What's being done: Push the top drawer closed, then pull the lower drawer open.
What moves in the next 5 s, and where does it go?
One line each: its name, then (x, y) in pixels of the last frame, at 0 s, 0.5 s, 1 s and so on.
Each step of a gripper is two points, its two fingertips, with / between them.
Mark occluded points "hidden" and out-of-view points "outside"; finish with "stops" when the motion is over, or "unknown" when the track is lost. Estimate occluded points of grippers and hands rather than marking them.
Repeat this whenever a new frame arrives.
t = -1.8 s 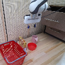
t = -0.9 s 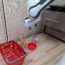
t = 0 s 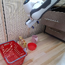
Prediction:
brown fabric drawer with metal handle: (54, 19) (54, 19) (54, 19) (54, 19) (54, 19) (54, 19) (54, 19) (54, 19) (54, 19) (56, 18) (58, 17)
gripper: (38, 23)/(34, 27) (39, 23)/(36, 28) (40, 21)/(38, 27) (42, 18)/(40, 25) (45, 18)/(44, 24) (47, 18)/(46, 24) (48, 18)/(48, 24) (49, 18)/(48, 23) (49, 19)/(49, 21) (52, 17)/(51, 18) (55, 16)/(55, 17)

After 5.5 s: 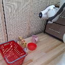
brown fabric drawer with metal handle: (56, 31) (56, 31) (56, 31) (56, 31) (56, 31) (56, 31) (56, 31) (56, 31) (56, 31) (54, 32) (53, 33)
gripper: (58, 15)/(58, 16) (57, 15)/(56, 18) (55, 14)/(53, 20) (54, 19)/(52, 24) (54, 23)/(52, 28) (56, 27)/(54, 32) (58, 29)/(56, 33) (58, 30)/(56, 34) (57, 31)/(57, 32) (53, 32)/(53, 33) (50, 33)/(49, 34)

